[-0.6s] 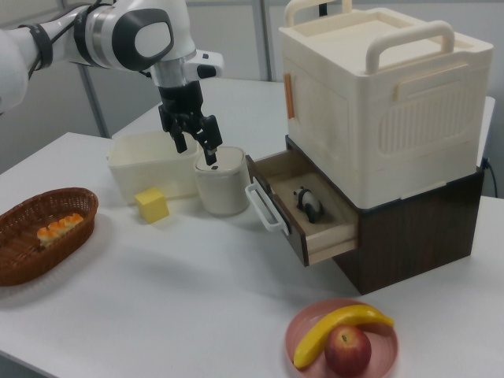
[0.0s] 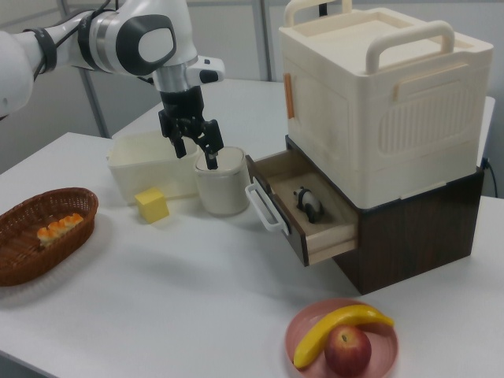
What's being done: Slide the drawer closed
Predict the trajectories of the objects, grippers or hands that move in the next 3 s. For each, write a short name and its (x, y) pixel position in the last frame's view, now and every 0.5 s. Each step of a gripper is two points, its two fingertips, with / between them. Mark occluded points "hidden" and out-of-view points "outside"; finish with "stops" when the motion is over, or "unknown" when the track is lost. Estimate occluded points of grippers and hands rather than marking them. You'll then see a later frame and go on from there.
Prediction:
wooden drawer with white handle: (303, 204) (303, 204) (303, 204) (321, 198) (344, 190) stops
black robot gripper: (181, 156)/(213, 168) (192, 171)/(204, 176) (217, 189)/(222, 191) (259, 201)/(263, 203) (290, 207)/(294, 209) (277, 203)/(281, 204) (270, 201)/(274, 202)

